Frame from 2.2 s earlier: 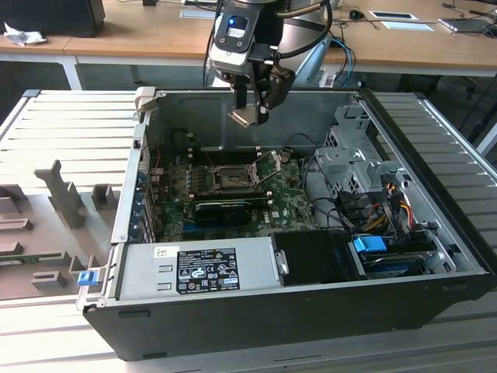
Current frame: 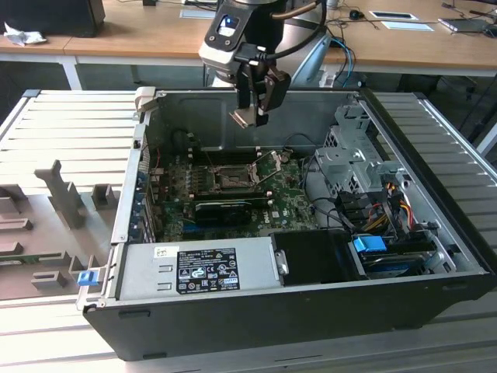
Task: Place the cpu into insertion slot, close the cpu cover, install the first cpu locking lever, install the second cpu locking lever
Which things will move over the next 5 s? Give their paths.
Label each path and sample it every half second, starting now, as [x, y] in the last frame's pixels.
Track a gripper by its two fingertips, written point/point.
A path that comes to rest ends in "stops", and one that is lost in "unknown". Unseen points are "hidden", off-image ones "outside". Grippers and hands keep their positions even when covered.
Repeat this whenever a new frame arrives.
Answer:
silver CPU chip: [248, 116] [248, 116] [248, 116] [248, 116] [248, 118] [248, 120] [248, 121] [248, 122] [248, 124] stops
gripper: [261, 132]/[246, 117] [261, 133]/[247, 117] [261, 133]/[248, 117] [261, 133]/[248, 118] [261, 135]/[249, 119] [260, 137]/[250, 121] [260, 138]/[250, 122] [260, 139]/[250, 122] [259, 141]/[251, 124] [258, 142]/[252, 125] [258, 145]/[252, 128]

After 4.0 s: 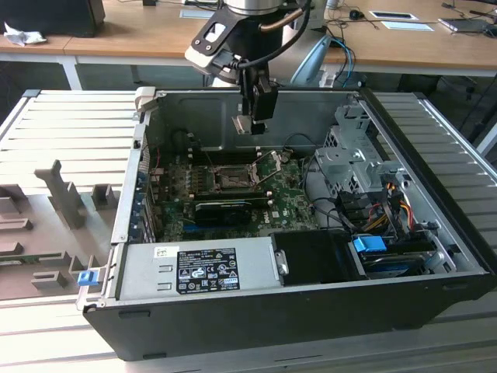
silver CPU chip: [248, 124] [248, 125] [248, 127] [248, 131] [247, 134] [246, 138] [245, 144] [244, 151] [243, 154] [242, 158] [241, 163]
gripper: [259, 141]/[251, 124] [258, 142]/[252, 125] [258, 145]/[252, 128] [258, 149]/[252, 132] [257, 152]/[251, 134] [255, 156]/[250, 139] [253, 162]/[249, 145] [252, 168]/[248, 151] [252, 172]/[248, 155] [251, 175]/[247, 158] [248, 182]/[244, 165]

